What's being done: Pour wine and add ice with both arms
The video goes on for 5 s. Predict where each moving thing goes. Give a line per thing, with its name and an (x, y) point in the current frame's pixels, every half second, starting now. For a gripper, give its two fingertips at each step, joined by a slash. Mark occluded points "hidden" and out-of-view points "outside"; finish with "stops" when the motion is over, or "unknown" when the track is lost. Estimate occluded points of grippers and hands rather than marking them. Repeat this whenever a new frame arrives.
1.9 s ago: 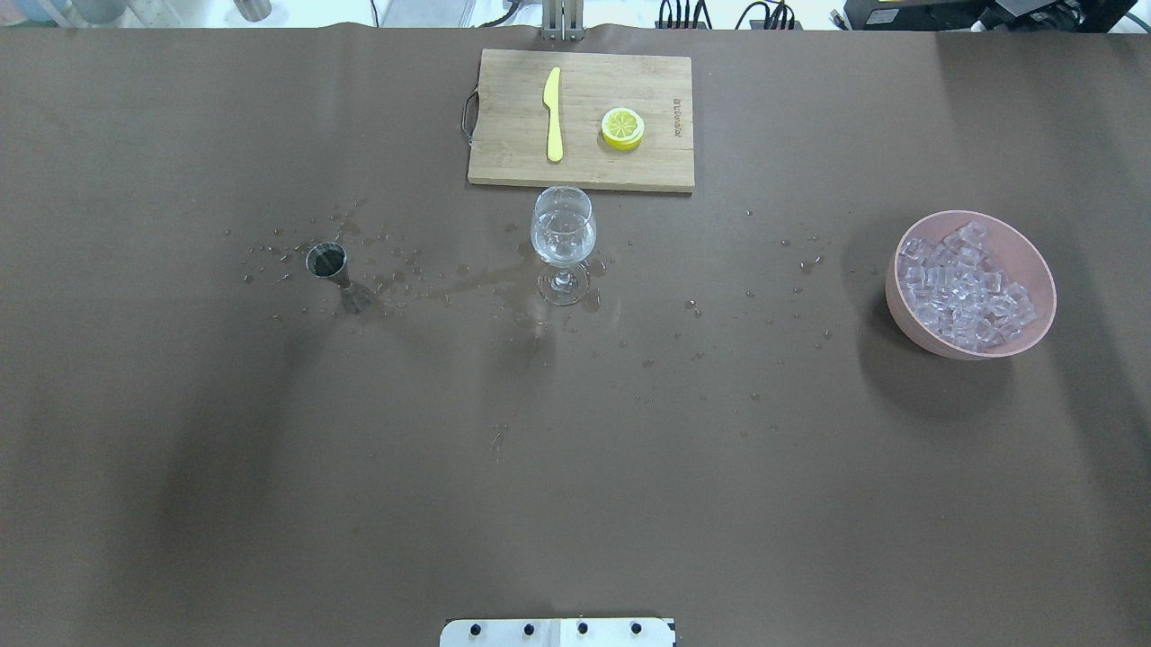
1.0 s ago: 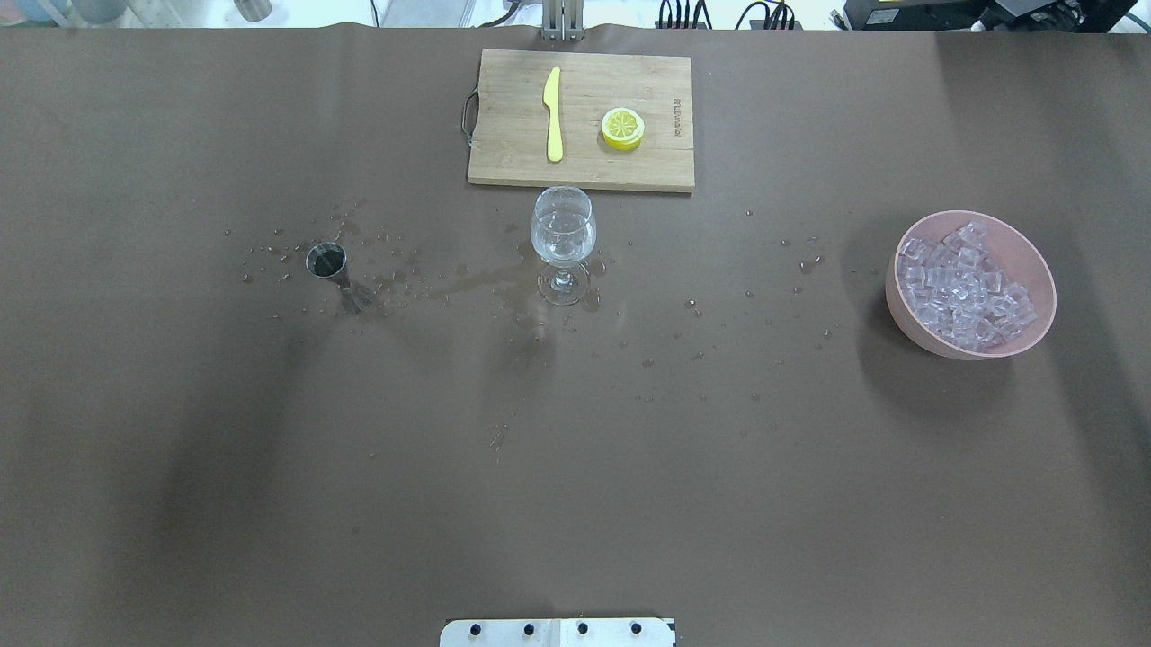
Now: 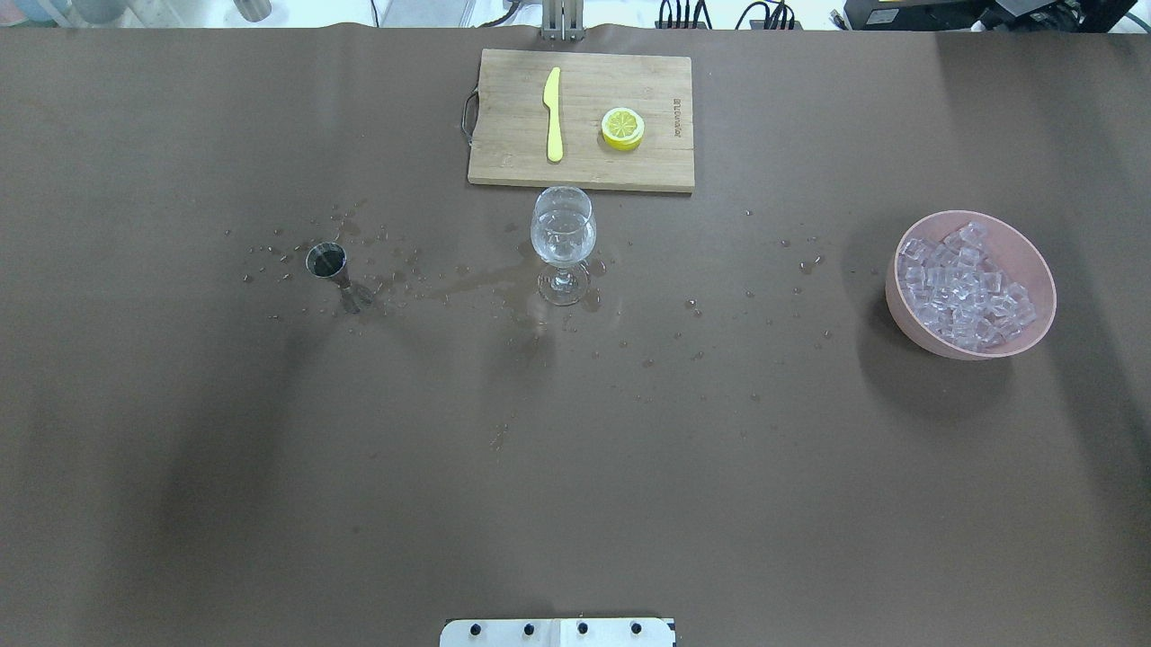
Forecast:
robot's left gripper: outside outside outside outside outside/(16, 131) (117, 207)/(201, 192) (245, 297)/(327, 279) (281, 342)/(361, 326) (299, 360)/(373, 338) (304, 340)/(376, 319) (315, 334)/(385, 316)

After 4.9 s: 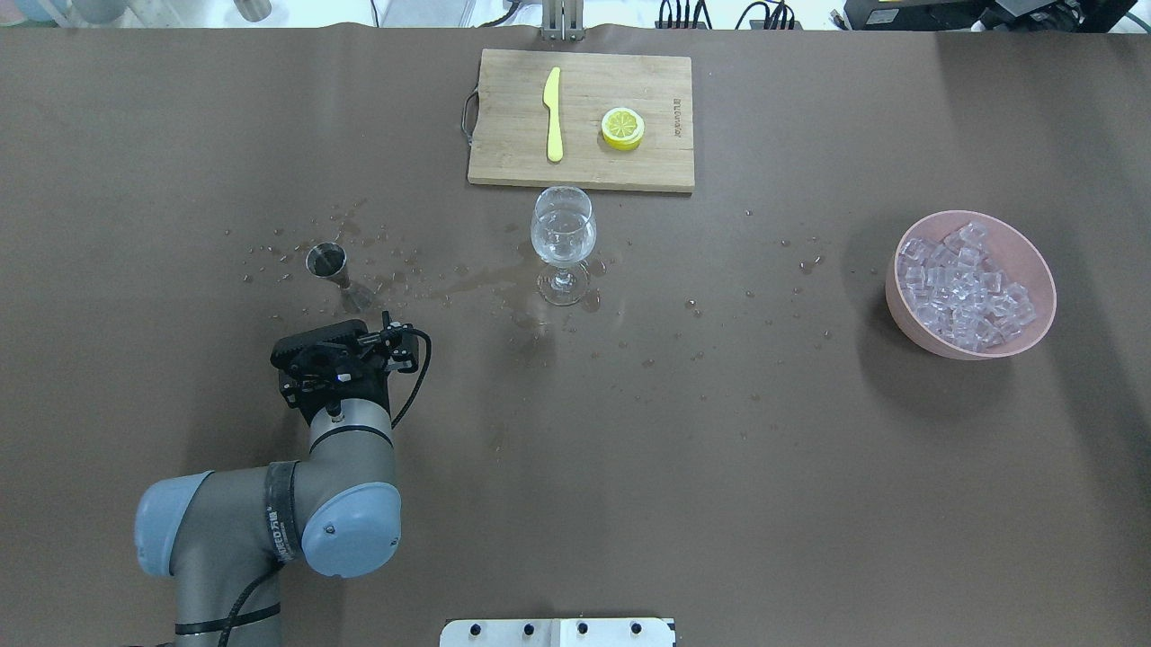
steel jigger: (340, 279) (340, 279) (340, 279) (340, 279) (340, 279) (340, 279) (340, 279) (339, 279) (341, 276) (345, 264) (363, 229)
robot's left gripper: (315, 335)/(385, 317) (307, 323)/(376, 306) (309, 296)/(377, 279) (313, 283)/(376, 266) (316, 279)/(372, 264) (317, 267)/(363, 255) (311, 269)/(353, 258) (314, 270)/(350, 261) (326, 269)/(349, 263) (339, 249)/(356, 245) (359, 220)/(378, 218)

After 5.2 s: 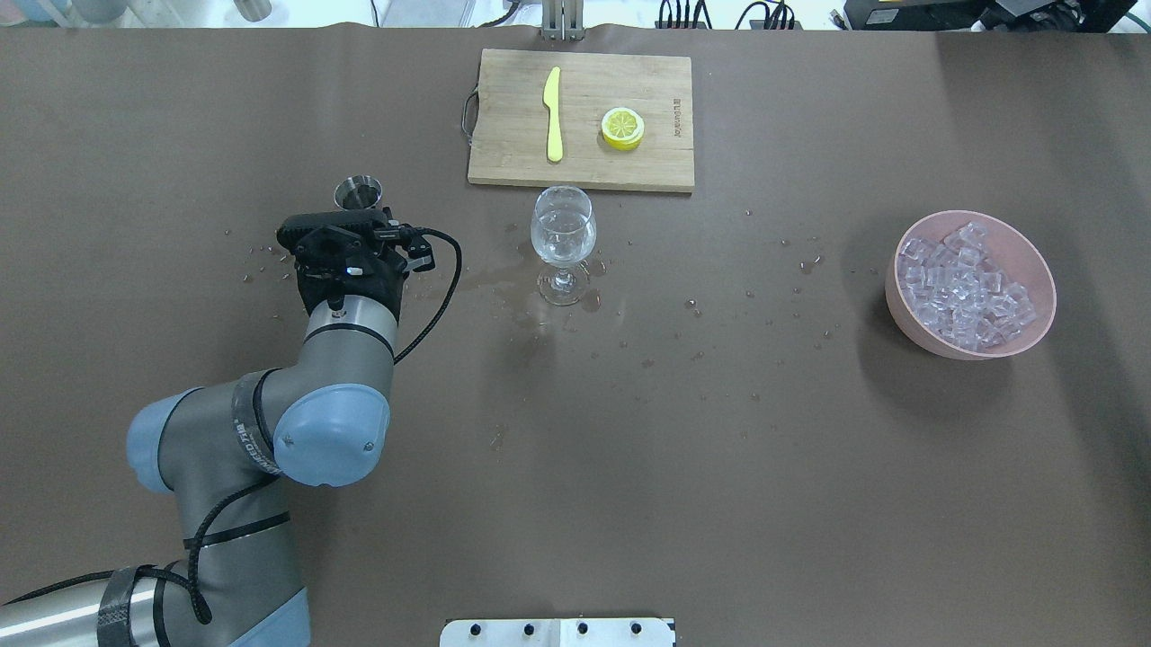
steel jigger: (371, 216) (379, 204) (396, 187) (411, 185) (433, 186) (463, 187) (491, 190) (510, 192) (523, 194) (534, 196) (537, 196)
robot's left gripper: (367, 215)/(386, 213) (384, 200)/(402, 199) (400, 185)/(419, 185) (421, 188)/(440, 191) (435, 193)/(453, 198) (463, 194)/(481, 199) (469, 207)/(487, 215) (485, 214)/(502, 222) (490, 231)/(507, 240) (499, 228)/(516, 239) (502, 221)/(518, 232)

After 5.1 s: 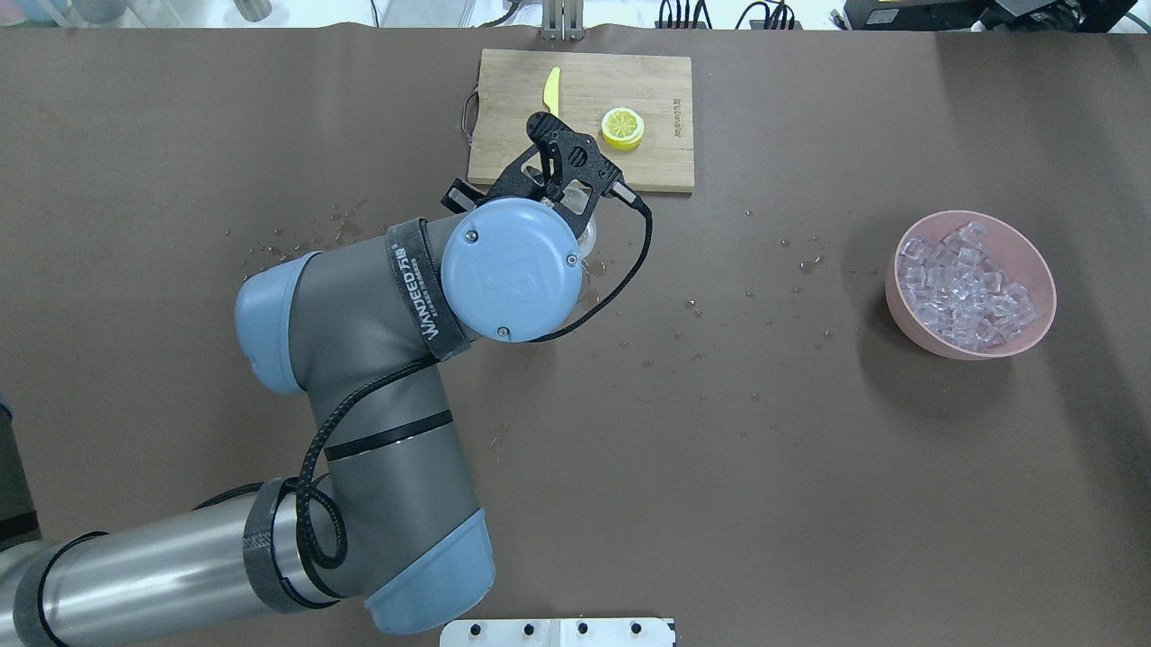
robot's left gripper: (501, 221)/(517, 233) (489, 221)/(504, 235) (479, 208)/(492, 224) (468, 191)/(480, 209) (457, 175)/(467, 194) (470, 165)/(479, 185) (467, 158)/(475, 179) (466, 159)/(474, 179) (475, 157)/(485, 176) (452, 154)/(465, 172) (380, 123)/(396, 138)

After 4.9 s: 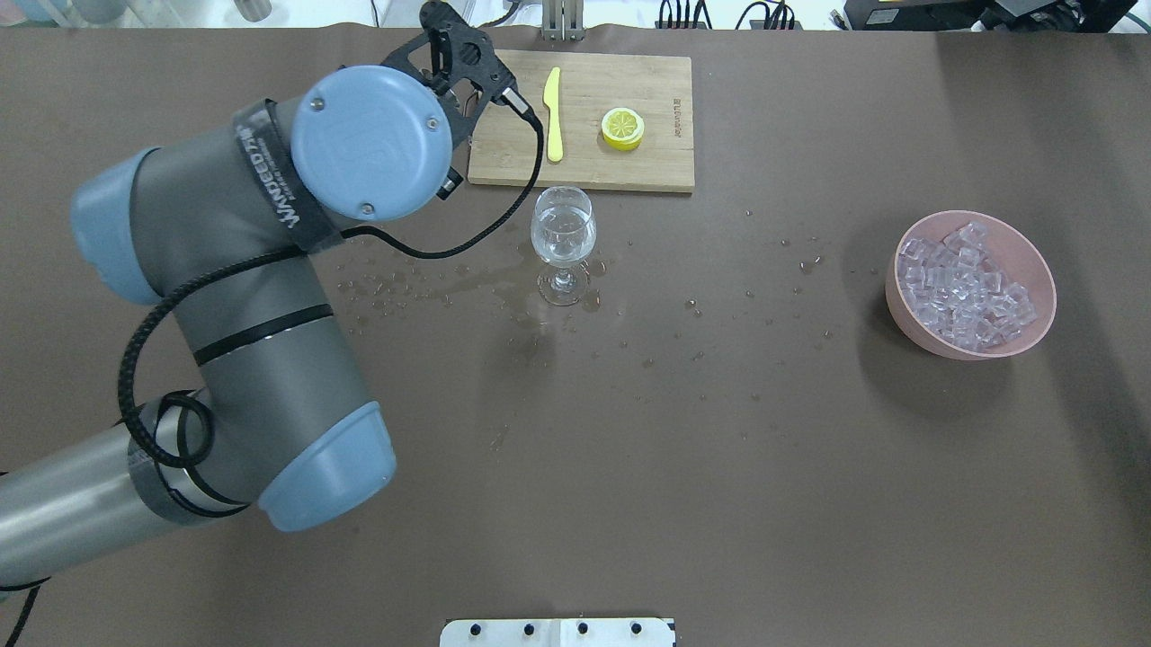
steel jigger: hidden hidden (221, 145) (158, 163) (110, 170) (93, 160) (102, 177) (114, 195) (153, 212) (192, 231) (230, 235)
robot's left gripper: (394, 128)/(410, 143) (309, 116)/(327, 129) (218, 140)/(237, 150) (176, 163)/(195, 168) (124, 164)/(141, 165) (104, 153)/(121, 150) (117, 174)/(134, 170) (120, 183)/(137, 179) (156, 198)/(173, 195) (189, 219)/(207, 218) (234, 223)/(251, 222)

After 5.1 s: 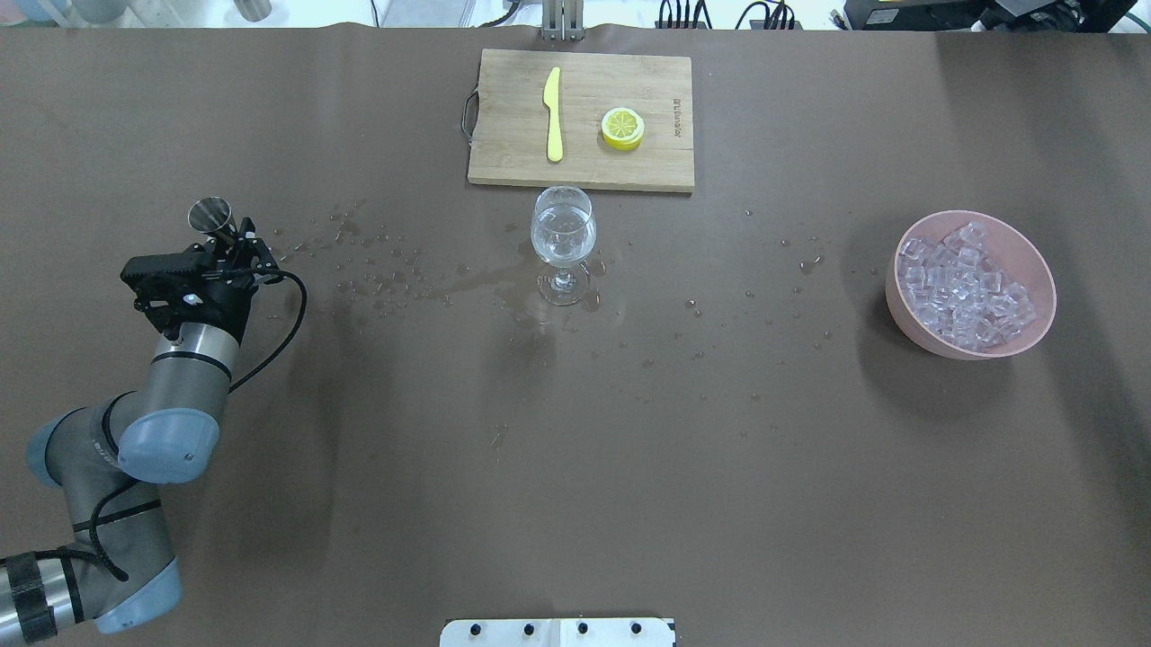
steel jigger: (234, 235) (240, 242) (243, 248) (245, 252) stops
robot's left gripper: (235, 224)/(252, 223) (242, 230)/(258, 228) (244, 236)/(260, 235) (245, 239)/(260, 238) (243, 242)/(262, 240) (238, 243)/(265, 240) (216, 249)/(278, 245) (193, 261)/(261, 257) (184, 284)/(252, 282) (181, 303)/(251, 303) (143, 266)/(221, 271)

